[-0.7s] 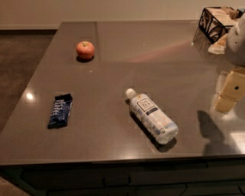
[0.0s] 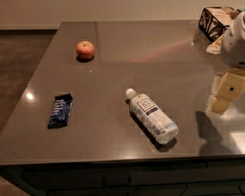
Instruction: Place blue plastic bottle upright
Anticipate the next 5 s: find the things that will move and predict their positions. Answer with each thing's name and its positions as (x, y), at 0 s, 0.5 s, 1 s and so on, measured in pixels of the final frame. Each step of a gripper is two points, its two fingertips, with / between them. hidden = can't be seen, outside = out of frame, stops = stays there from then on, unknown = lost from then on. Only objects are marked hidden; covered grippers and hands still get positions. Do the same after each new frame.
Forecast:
clear plastic tea bottle with blue and white label: (152, 117) (152, 117) (152, 117) (152, 117) (152, 117) (152, 117) (152, 117) (153, 117) (154, 110) (152, 99) (147, 84)
robot gripper with tan fingers: (211, 115)/(208, 50) (182, 116)/(194, 54) (154, 117)/(179, 58) (135, 117)/(170, 67) (125, 117)/(163, 75) (122, 117)/(159, 83) (126, 119)/(157, 91) (133, 118)/(151, 100) (134, 111)/(150, 95) (133, 99)/(148, 83) (129, 85)/(143, 69)

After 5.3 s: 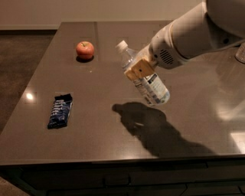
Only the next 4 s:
clear plastic tea bottle with blue and white label: (144, 75) (142, 69) (140, 67) (139, 66) (139, 67) (139, 69) (140, 71) (141, 71) (142, 72)
robot gripper with tan fingers: (127, 75)/(139, 59) (127, 69)/(138, 53) (127, 65)/(139, 49) (128, 66)/(140, 50) (129, 68)/(142, 51) (131, 69)/(144, 53) (131, 71)/(144, 55) (132, 71)/(146, 56) (133, 72)/(148, 56)

